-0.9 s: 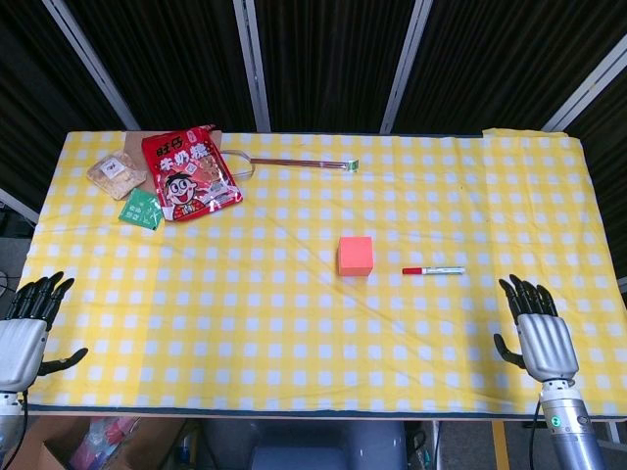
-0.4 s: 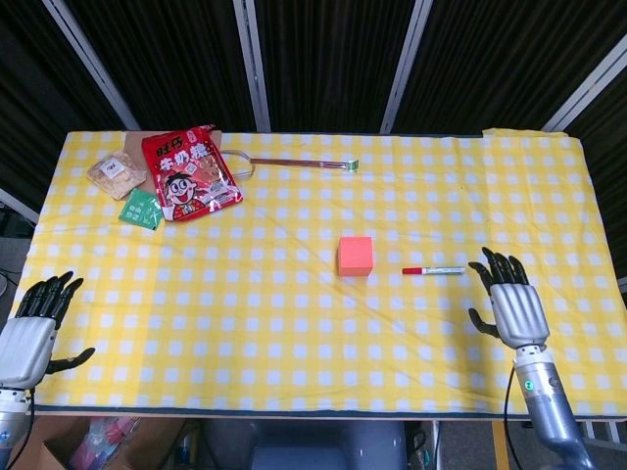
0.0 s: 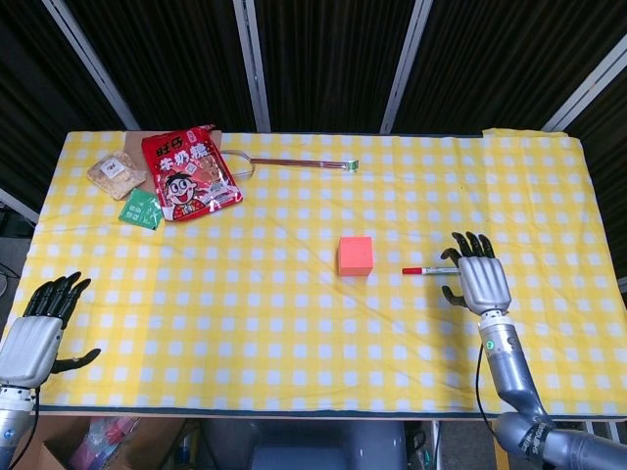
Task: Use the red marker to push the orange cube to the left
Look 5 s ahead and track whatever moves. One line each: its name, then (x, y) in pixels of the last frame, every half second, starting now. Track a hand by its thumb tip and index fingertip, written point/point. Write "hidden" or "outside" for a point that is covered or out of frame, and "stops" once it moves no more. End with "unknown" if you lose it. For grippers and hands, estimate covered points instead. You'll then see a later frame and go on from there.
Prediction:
orange cube: (356, 257) (356, 257) (356, 257) (356, 257) (356, 257) (356, 257) (356, 257) (356, 257) (341, 258) (328, 259) (325, 259)
red-capped marker: (434, 270) (434, 270) (434, 270) (434, 270) (433, 273) (431, 267) (433, 260) (417, 258) (386, 259) (378, 259) (383, 259)
right robot hand: (444, 287)/(442, 258) (436, 277)/(437, 258) (426, 274)/(426, 258) (429, 276)/(430, 263) (431, 276)/(433, 267) (429, 271)/(431, 263) (431, 264)/(433, 257) (416, 262)/(418, 255) (386, 263)/(387, 256) (378, 264)/(378, 256) (382, 264)/(383, 256)

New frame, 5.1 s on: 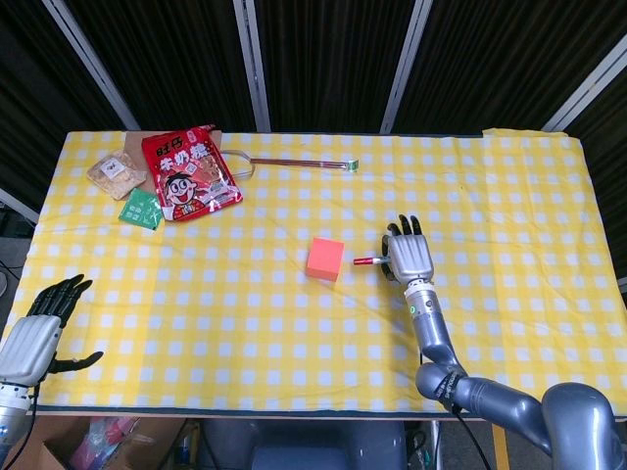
orange cube: (325, 259) (310, 260) (291, 263) (283, 264) (283, 264) (266, 260) (254, 256) stops
red-capped marker: (385, 259) (356, 260) (344, 265) (342, 271) (335, 272) (311, 270) (294, 269) (303, 267) (353, 260) (407, 258) (426, 262)
right robot hand: (384, 264)/(385, 256) (358, 265)/(357, 257) (344, 270)/(343, 261) (342, 275)/(341, 265) (335, 276)/(334, 267) (310, 274)/(309, 265) (294, 273)/(293, 264) (302, 272)/(301, 263) (352, 265)/(351, 255) (406, 263)/(406, 253) (428, 267)/(428, 250)

